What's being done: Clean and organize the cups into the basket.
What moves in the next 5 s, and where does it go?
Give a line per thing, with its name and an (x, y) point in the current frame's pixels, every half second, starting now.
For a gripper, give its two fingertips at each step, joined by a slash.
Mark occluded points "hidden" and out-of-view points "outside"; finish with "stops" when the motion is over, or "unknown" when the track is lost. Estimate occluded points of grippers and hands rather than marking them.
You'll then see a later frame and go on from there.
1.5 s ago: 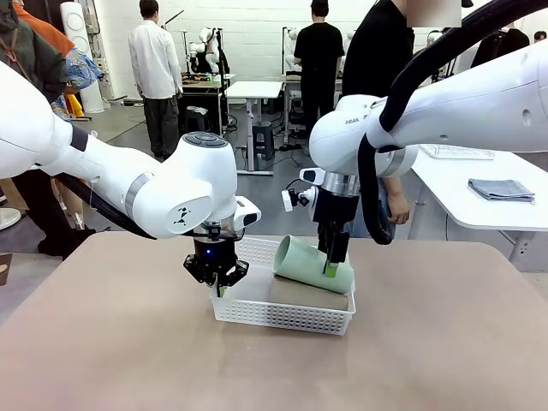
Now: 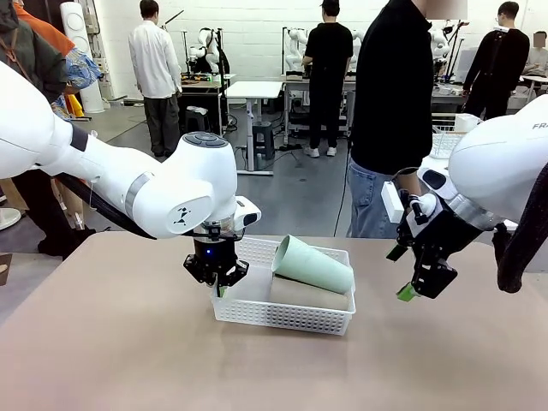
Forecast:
robot's right gripper: (391, 260)/(401, 298) (422, 231)/(433, 266) (511, 210)/(533, 248) (542, 256)/outside (542, 255)/outside (543, 255)/outside (542, 255)/outside (546, 275)/outside outside outside outside

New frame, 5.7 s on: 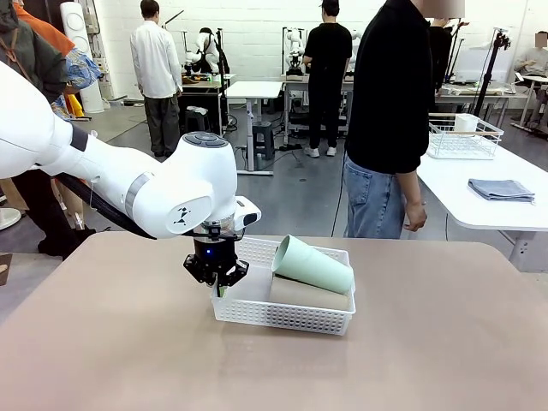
white perforated basket: (283, 287) (225, 281) (166, 275) (107, 270) (107, 273) (107, 276) (110, 279) (112, 279) stops
mint green cup: (311, 265) (254, 259) (198, 253) (141, 247) (142, 250) (143, 254) (146, 262) (143, 258) stops
beige cup: (308, 296) (251, 291) (193, 285) (135, 279) (135, 282) (135, 287) (131, 294) stops
robot's left gripper: (220, 294)/(218, 294) (188, 300)/(186, 300) (88, 301)/(86, 301) (38, 286)/(36, 286) (37, 291)/(35, 292) (38, 293)/(36, 293) (42, 281)/(40, 281) (47, 284)/(45, 284) (63, 285)/(39, 281) (64, 283)/(36, 277) (67, 279)/(28, 271)

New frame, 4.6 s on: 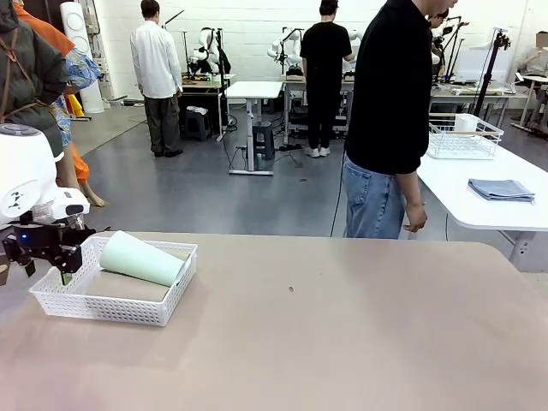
robot's left gripper: (65, 282)/(34, 276) (66, 278)/(26, 270) (35, 245)/outside (24, 241)/outside (28, 237)/outside outside outside outside stops

